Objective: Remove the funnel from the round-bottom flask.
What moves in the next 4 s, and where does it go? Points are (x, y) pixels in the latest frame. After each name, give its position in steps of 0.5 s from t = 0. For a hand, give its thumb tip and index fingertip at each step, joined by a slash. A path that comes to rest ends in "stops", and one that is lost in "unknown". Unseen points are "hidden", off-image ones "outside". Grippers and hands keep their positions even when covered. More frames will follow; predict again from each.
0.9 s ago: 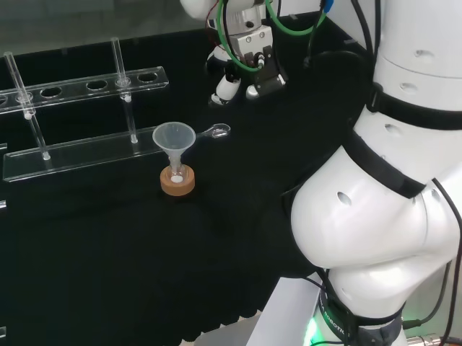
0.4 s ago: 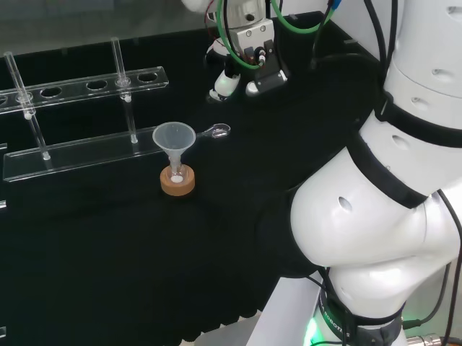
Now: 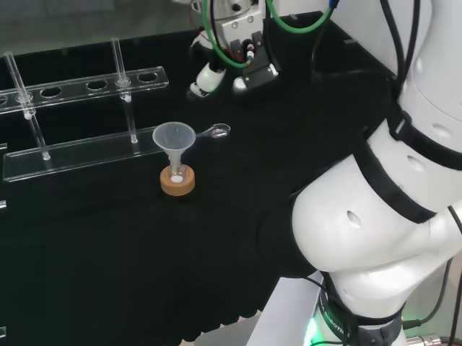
translucent plastic funnel: (174, 144) (174, 144) (174, 144) (174, 144) (174, 144) (174, 142) (173, 134) (171, 125) (170, 118)
five-fingered robot hand: (191, 97)/(238, 87) (173, 119)/(218, 103) (166, 144)/(207, 122) (164, 155)/(203, 133) (165, 161)/(202, 138) (168, 164)/(203, 142) (168, 156)/(201, 137) (168, 147)/(198, 132) (168, 141)/(196, 128)

